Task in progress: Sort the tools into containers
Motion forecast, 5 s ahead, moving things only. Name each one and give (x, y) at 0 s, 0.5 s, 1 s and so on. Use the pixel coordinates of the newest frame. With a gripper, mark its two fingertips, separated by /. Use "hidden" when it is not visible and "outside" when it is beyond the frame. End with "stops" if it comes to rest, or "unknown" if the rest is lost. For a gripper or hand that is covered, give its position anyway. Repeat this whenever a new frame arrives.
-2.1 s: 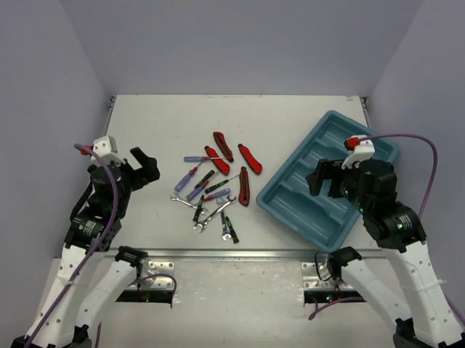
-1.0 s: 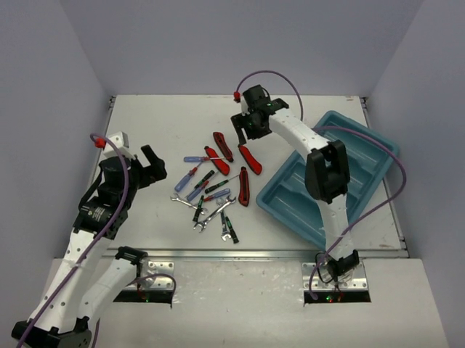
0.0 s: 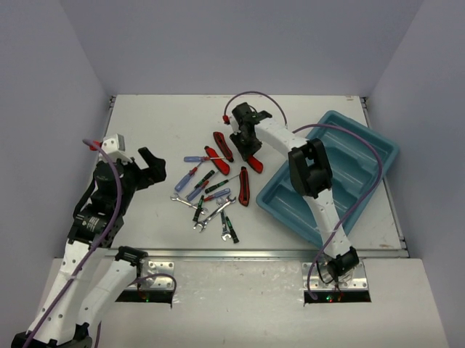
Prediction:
red utility knife: (250, 159) hidden hidden (354, 134) (353, 140) (350, 149) stops
red and black utility knife: (244, 186) (244, 186) (244, 186) (244, 186) (244, 186) (244, 186) (244, 186) (244, 186) (244, 186) (240, 171) hidden
robot's right gripper: (245, 158)/(250, 155) (252, 120)/(256, 115) (324, 130)/(327, 125) (347, 134)/(351, 128) (336, 133)/(353, 115) (242, 116)/(266, 105) (236, 171)/(252, 168) (239, 179)/(251, 177) (240, 177)/(246, 176) (237, 136)/(244, 134) (321, 106)/(326, 101)

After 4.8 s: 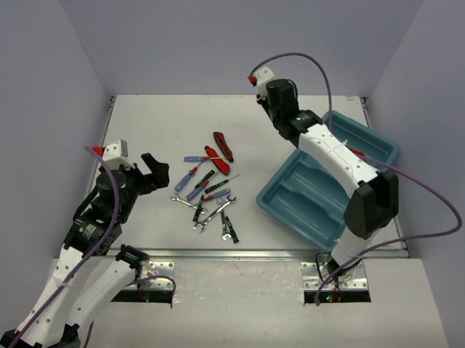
red and black utility knife: hidden (356, 128) hidden hidden (353, 146) stops
red and black utility knife: (223, 146) (223, 146) (223, 146) (223, 146) (223, 146) (224, 146) (225, 146) (230, 131) hidden hidden (354, 146)
robot's right gripper: (276, 107)/(282, 103) (345, 121)/(350, 116) (345, 136)/(351, 129) (326, 116)/(346, 99) (230, 117)/(251, 112) (216, 147)/(230, 144) (222, 146)/(228, 144) (226, 136)/(230, 133) (321, 121)/(326, 116) (357, 137)/(364, 132) (332, 132)/(354, 118)

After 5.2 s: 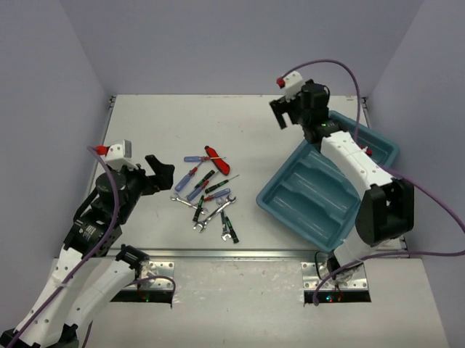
red utility knife: (217, 160) (217, 160) (217, 160) (219, 159) (231, 155) hidden hidden hidden hidden hidden (349, 146)
robot's right gripper: (282, 113)/(305, 100) (209, 166)/(227, 156) (215, 164)/(229, 157) (219, 168)/(229, 163) (230, 164)/(237, 159) (254, 148)/(261, 143) (305, 121)/(313, 114) (354, 138)/(362, 131) (354, 146)/(363, 138) (344, 137)/(366, 123) (248, 154)/(271, 144)

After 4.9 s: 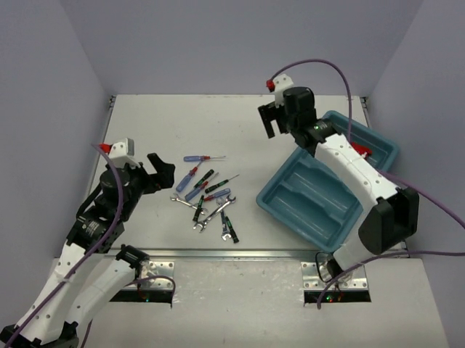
blue-handled screwdriver: (203, 158) (203, 158) (203, 158) (203, 158) (203, 158) (204, 157) (207, 155) (218, 139) hidden hidden hidden
robot's right gripper: (270, 124)/(296, 113) (216, 181)/(236, 167) (214, 166)/(222, 151) (211, 164)/(213, 154) (212, 160)/(212, 157) (212, 159)/(212, 159) (213, 159)/(213, 159) (217, 148)/(217, 148) (300, 121)/(300, 121) (350, 139)/(350, 139) (349, 135)/(349, 135)

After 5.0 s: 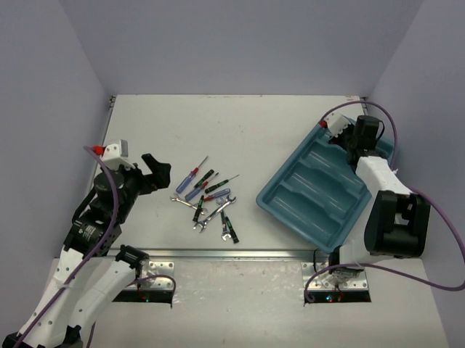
robot's left gripper: (143, 168)/(170, 165) (142, 168)/(169, 164) (141, 169)/(168, 165) (139, 171)/(166, 166) (144, 171)/(171, 167) (152, 175)/(179, 172) (156, 177)/(182, 174) (156, 173)/(182, 170) (167, 169)/(191, 169) (176, 172)/(194, 174) (184, 178)/(190, 179)
robot's right gripper: (349, 136)/(349, 136) (344, 153)/(344, 153) (340, 166)/(340, 166) (329, 164)/(348, 147) (252, 133)/(276, 118) (236, 186)/(257, 178) (235, 171)/(257, 161) (231, 167)/(252, 156) (237, 163)/(258, 149) (244, 164)/(266, 150) (243, 162)/(265, 148)

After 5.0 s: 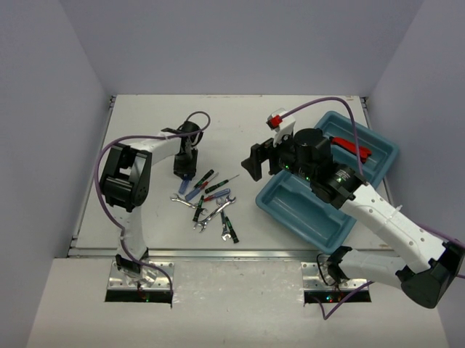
blue-handled screwdriver: (188, 174) (177, 165) (188, 150) (191, 146) (234, 140) hidden hidden hidden (327, 167) hidden (327, 167)
robot's left gripper: (185, 178)/(189, 179) (176, 171)/(179, 171) (185, 143)/(188, 142) (200, 155)/(202, 154) (169, 142)/(190, 136) (146, 170)/(173, 165) (148, 175)/(175, 170) (150, 176)/(177, 171) (156, 174)/(182, 171) (182, 195)/(206, 196) (190, 186)/(205, 189)
robot's right gripper: (243, 162)/(265, 148) (238, 167)/(259, 153) (221, 183)/(233, 168) (193, 174)/(198, 167) (220, 165)/(223, 162) (322, 157)/(325, 154) (344, 173)/(347, 170) (345, 173)/(349, 170) (324, 161)/(344, 143) (281, 155)/(305, 148) (267, 191)/(281, 182)

